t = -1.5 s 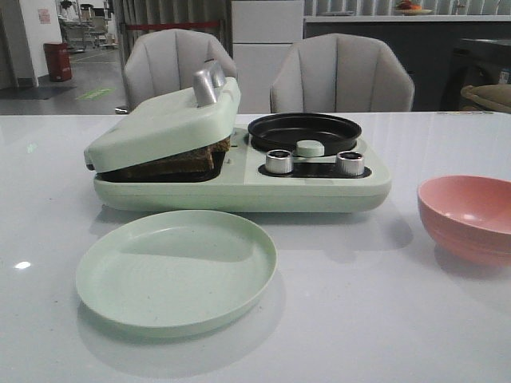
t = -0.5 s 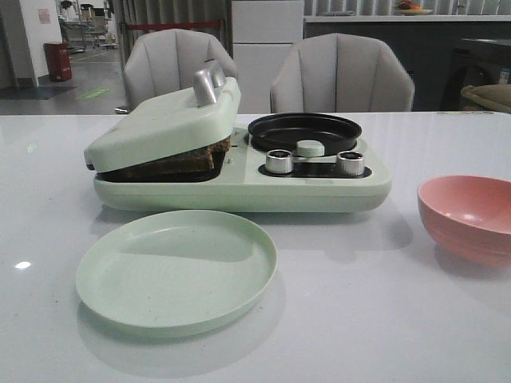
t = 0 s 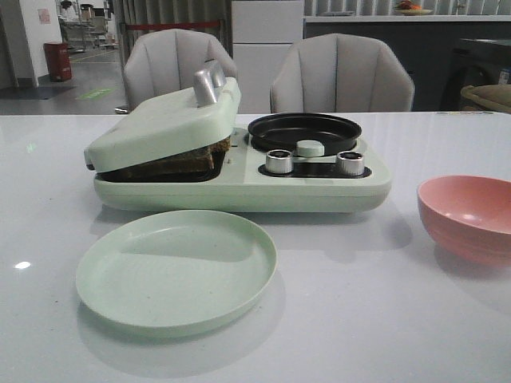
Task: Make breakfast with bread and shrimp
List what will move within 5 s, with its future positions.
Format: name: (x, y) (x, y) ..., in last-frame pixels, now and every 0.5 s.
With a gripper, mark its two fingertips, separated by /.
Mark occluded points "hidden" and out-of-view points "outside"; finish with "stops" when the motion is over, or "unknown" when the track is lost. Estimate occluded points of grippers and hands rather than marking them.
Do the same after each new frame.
pink bowl: (477, 219) (477, 219) (477, 219) (477, 219) (477, 219) (474, 217) (462, 201) (433, 133) (365, 67) (319, 47) (314, 55)
shrimp: hidden hidden hidden hidden hidden hidden hidden (397, 109) (341, 79) (300, 64) (295, 83)
shrimp: hidden hidden hidden hidden hidden hidden hidden hidden (322, 69) (319, 76) (316, 87)
robot's right gripper: outside outside outside outside outside outside outside outside (397, 37)/(410, 40) (354, 50)/(366, 50) (364, 21)/(377, 18)

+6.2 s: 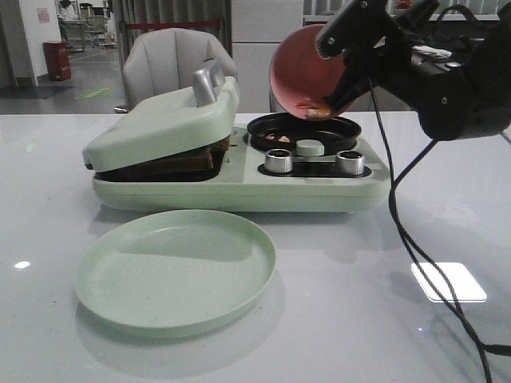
pink bowl: (313, 72) (325, 52) (336, 33) (340, 10) (386, 24) (449, 106) (473, 187) (472, 198) stops
shrimp: (314, 110) (320, 122) (326, 134) (329, 139) stops
robot's right gripper: (343, 43)/(353, 33) (336, 44)/(344, 32) (346, 33)/(357, 24) (384, 1)/(396, 2) (421, 3)/(436, 6) (504, 94)/outside outside outside outside outside outside

